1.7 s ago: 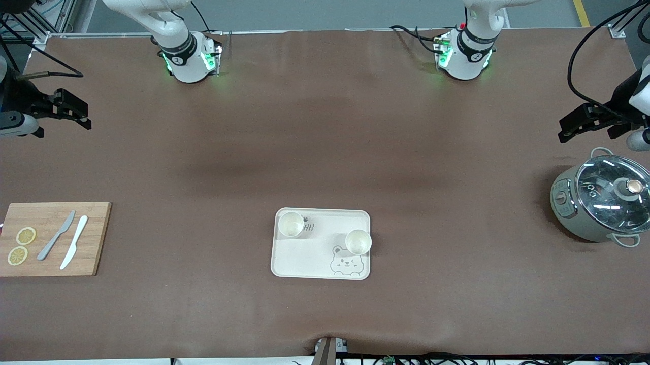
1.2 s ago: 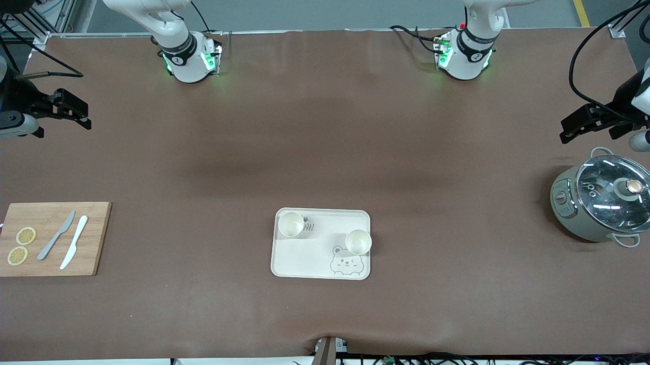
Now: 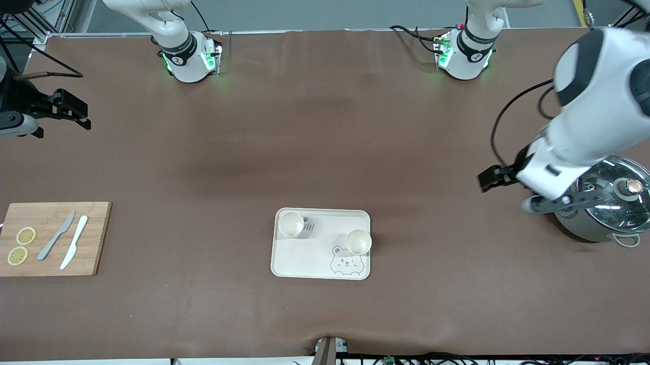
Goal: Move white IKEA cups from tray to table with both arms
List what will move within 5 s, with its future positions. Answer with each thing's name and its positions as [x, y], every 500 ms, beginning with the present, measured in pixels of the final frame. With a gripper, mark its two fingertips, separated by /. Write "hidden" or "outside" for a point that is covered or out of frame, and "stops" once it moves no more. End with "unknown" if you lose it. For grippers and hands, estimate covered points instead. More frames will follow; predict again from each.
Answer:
white cup: [359, 241] [359, 241] [359, 241] [359, 241] [359, 241] [359, 241] [368, 242] [381, 243] [394, 245] [411, 244] [442, 237]
robot's left gripper: [484, 189]/[522, 185] [428, 213]/[462, 204] [389, 227]/[418, 214] [357, 239]/[382, 226] [352, 232]/[369, 224] [356, 236]/[367, 230] [363, 237]/[364, 237] [378, 240]/[379, 239] [405, 236]/[406, 235] [422, 238]/[423, 238] [451, 229]/[451, 229]
robot's right gripper: [45, 134]/[88, 126] [44, 134]/[88, 126] [45, 134]/[88, 126] [45, 134]/[88, 126] [45, 137]/[88, 129] [58, 148]/[100, 139] [80, 162]/[117, 153] [116, 164]/[150, 163] [167, 178]/[198, 180] [207, 184]/[237, 188] [235, 198]/[263, 203]

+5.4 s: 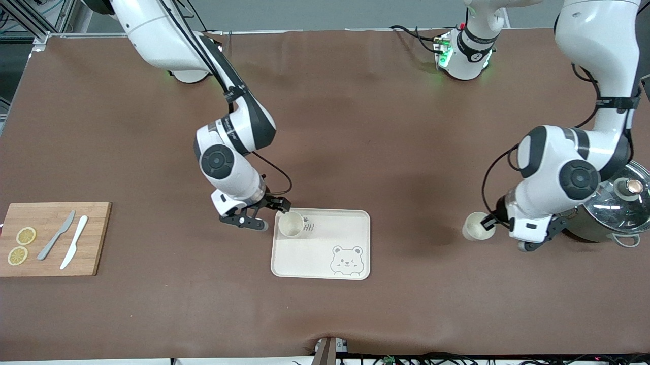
white cup: [477, 226] [478, 215] stops
white cup: [291, 224] [291, 224] [290, 223] [274, 216] [227, 204] [179, 195] [158, 190] [146, 186] stops
robot's left gripper: [486, 221]/[487, 221] [488, 211]/[489, 210] [487, 210]/[490, 209] [489, 222]/[509, 210] [503, 218]/[530, 202] [511, 214]/[539, 197] [513, 209]/[544, 195] [530, 194]/[566, 186] [548, 181]/[586, 173] [567, 162]/[609, 154] [574, 154]/[619, 146]
robot's right gripper: [257, 205]/[284, 211] [268, 214]/[288, 219] [277, 221]/[281, 222] [269, 212]/[269, 212] [215, 204]/[216, 204] [153, 194]/[154, 194] [137, 190]/[138, 189] [133, 188]/[134, 188] [124, 185]/[141, 182] [96, 188]/[124, 180] [80, 179]/[115, 169]

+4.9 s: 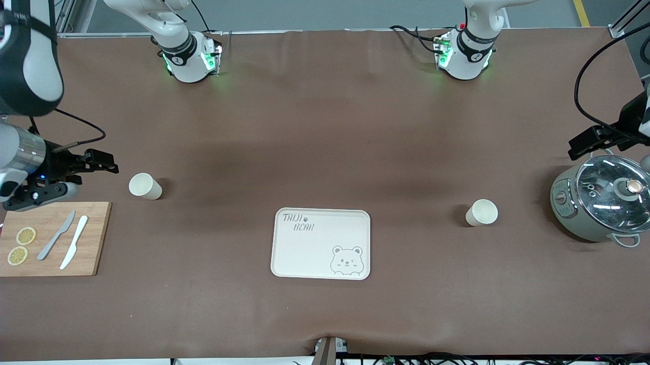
robot's left gripper: [572, 156]/[616, 148] [579, 144]/[625, 136] [571, 135]/[618, 128] [563, 114]/[610, 111] [558, 112]/[605, 110] [555, 116]/[601, 113] [555, 117]/[601, 114] [558, 119]/[605, 117] [558, 124]/[605, 122] stops
robot's right gripper: [83, 181]/[116, 170] [63, 177]/[103, 167] [62, 147]/[103, 148] [36, 133]/[75, 133] [31, 120]/[71, 120] stops

